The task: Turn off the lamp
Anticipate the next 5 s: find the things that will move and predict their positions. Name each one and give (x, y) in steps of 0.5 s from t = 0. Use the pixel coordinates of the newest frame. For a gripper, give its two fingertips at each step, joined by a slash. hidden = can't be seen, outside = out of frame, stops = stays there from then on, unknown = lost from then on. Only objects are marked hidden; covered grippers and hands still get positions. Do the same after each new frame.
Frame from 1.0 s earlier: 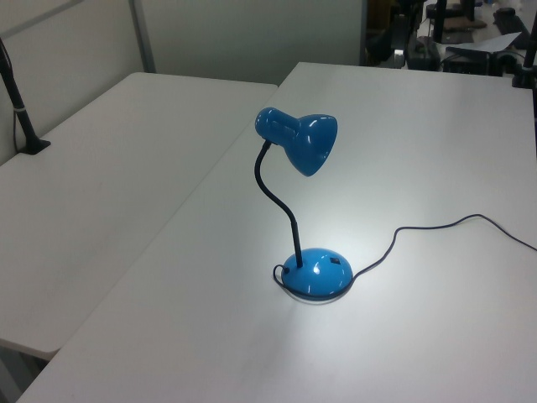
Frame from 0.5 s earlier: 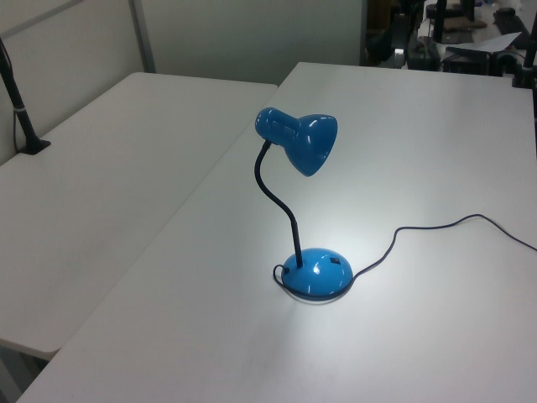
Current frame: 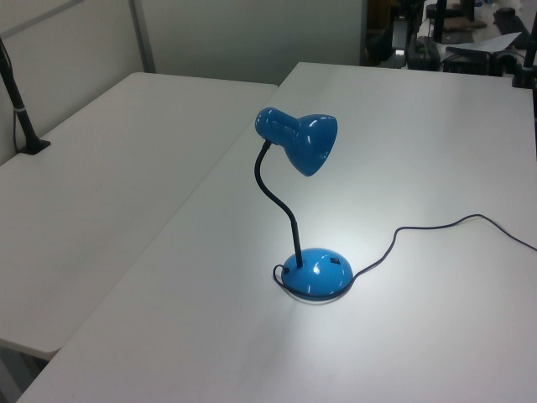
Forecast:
gripper: (410, 51)/(400, 66) (405, 63)/(404, 64) (404, 65)/(404, 65) (395, 98)/(395, 98) (392, 161)/(392, 161) (369, 208)/(369, 208) (348, 245)/(348, 245) (342, 259)/(342, 259) (342, 260)/(342, 260) (343, 263)/(343, 263) (360, 261)/(360, 262)

